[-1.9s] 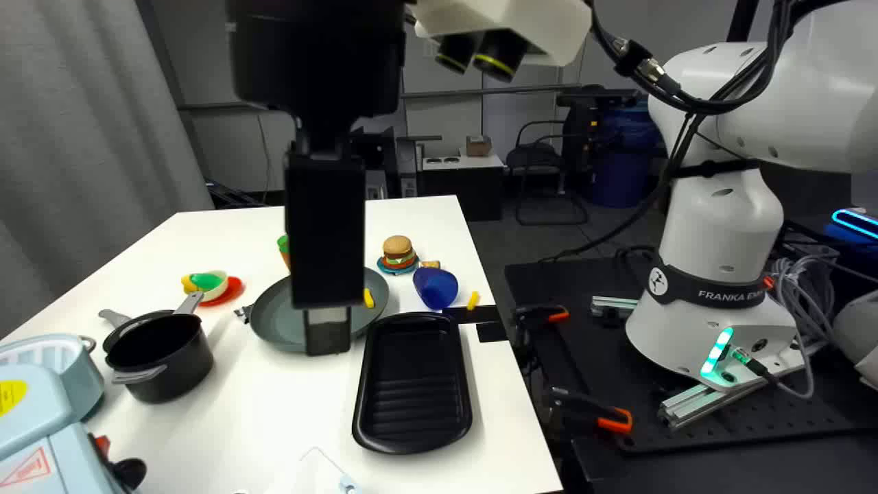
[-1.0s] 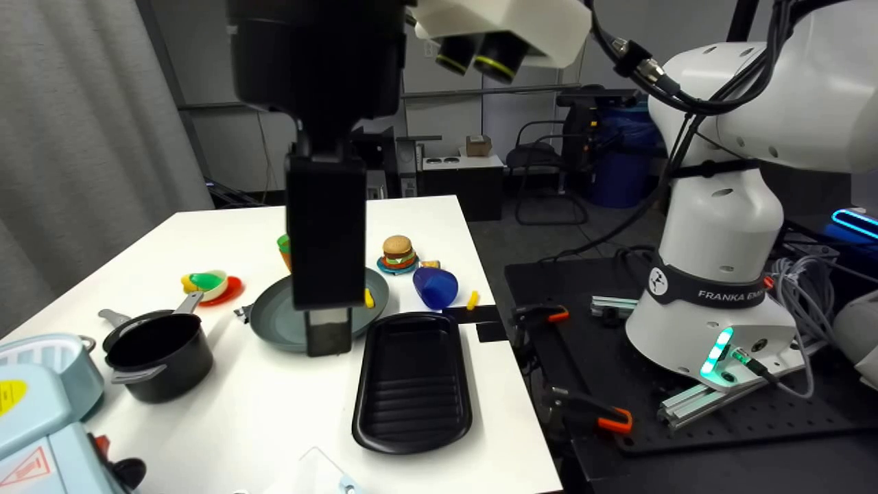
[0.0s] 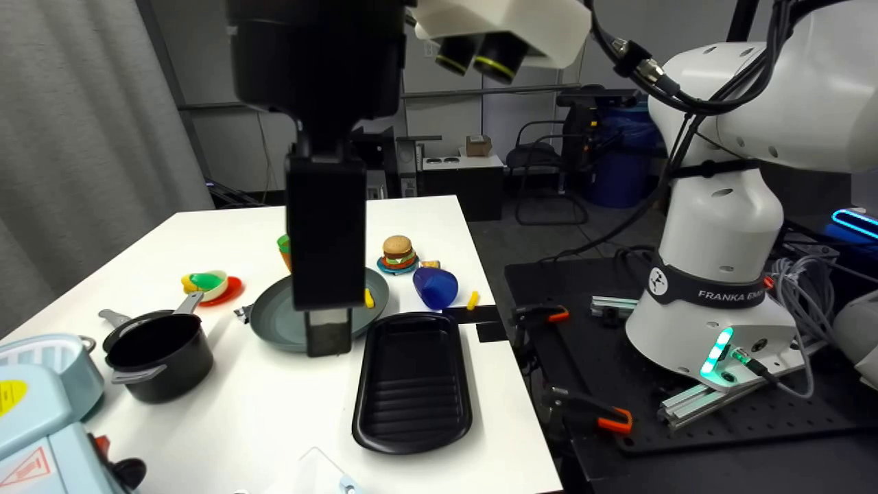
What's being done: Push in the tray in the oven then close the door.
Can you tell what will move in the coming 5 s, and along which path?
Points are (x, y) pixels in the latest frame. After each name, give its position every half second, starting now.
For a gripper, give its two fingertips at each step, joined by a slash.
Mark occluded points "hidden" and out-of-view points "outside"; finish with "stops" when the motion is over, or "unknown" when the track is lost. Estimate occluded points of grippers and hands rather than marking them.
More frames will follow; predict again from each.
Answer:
black robot gripper: (328, 351)/(329, 303) (333, 352)/(334, 305) (347, 369)/(346, 323) (373, 408)/(368, 361) (387, 444)/(380, 398) (380, 468)/(379, 425) (337, 493)/(363, 459) (305, 493)/(347, 484) (289, 493)/(342, 493) (252, 493)/(307, 493) (215, 493)/(269, 493)

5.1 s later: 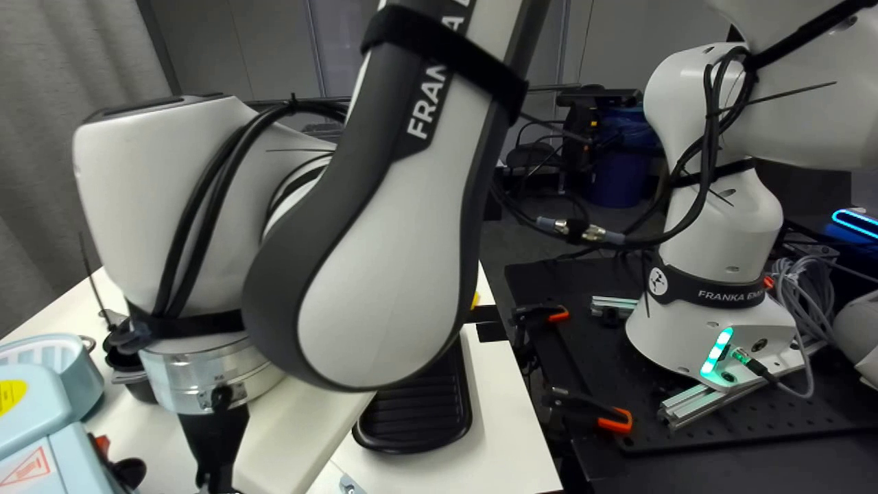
black robot gripper: (210, 493)/(263, 493) (194, 493)/(249, 493) (172, 493)/(229, 493) (153, 493)/(211, 493) (141, 493)/(199, 493) (132, 493)/(190, 493) (122, 493)/(181, 493) (113, 493)/(172, 493) (109, 493)/(169, 493) (108, 493)/(168, 493) (126, 493)/(187, 492)

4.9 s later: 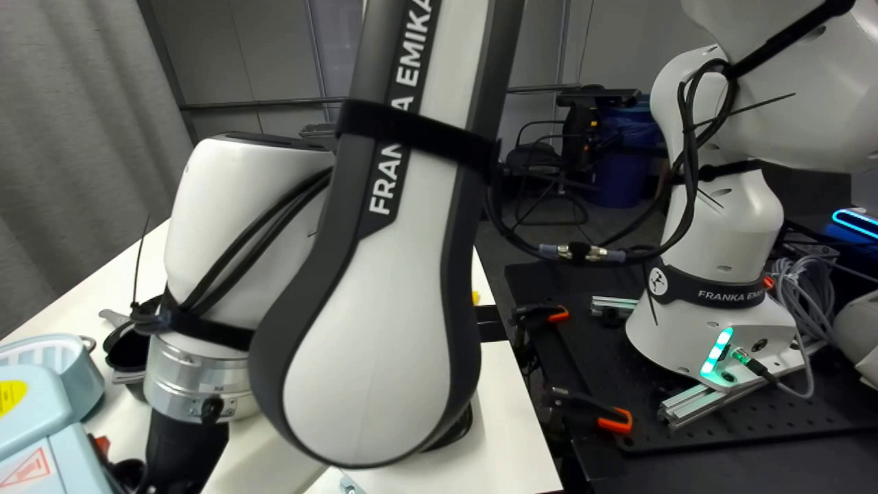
black robot gripper: (121, 493)/(182, 493) (159, 493)/(218, 482) (222, 438)/(268, 446) (278, 423)/(317, 435) (312, 430)/(347, 442) (331, 432)/(364, 443) (334, 428)/(364, 439) (326, 427)/(355, 441) (317, 426)/(346, 443) (306, 428)/(334, 449) (291, 434)/(319, 457)

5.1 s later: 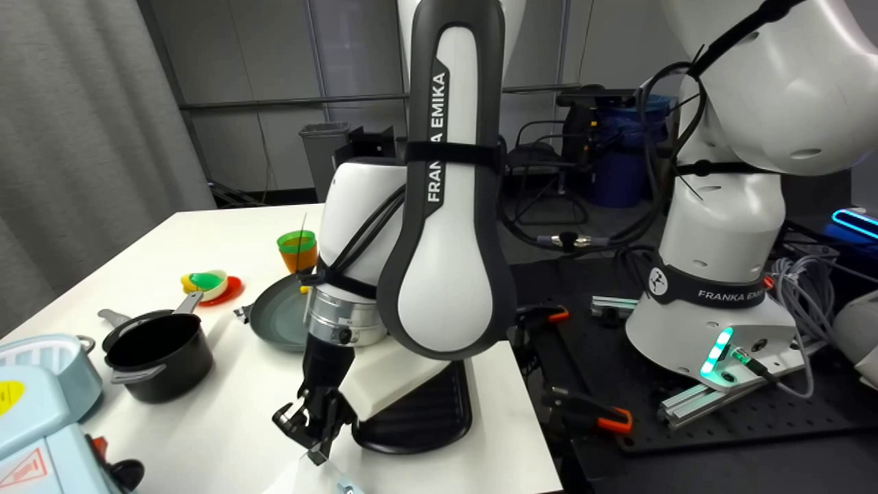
light blue toy oven: (33, 439) (28, 442) (23, 444) stops
transparent oven door: (311, 480) (300, 477) (294, 475) hidden hidden hidden hidden hidden hidden hidden hidden
black robot gripper: (289, 435)/(317, 458) (276, 426)/(304, 454) (237, 431)/(270, 461) (161, 457)/(203, 486) (110, 492)/(160, 493) (120, 464)/(174, 476) (171, 382)/(229, 412) (224, 314)/(277, 337) (276, 259)/(317, 281) (309, 212)/(341, 237) (323, 199)/(343, 223)

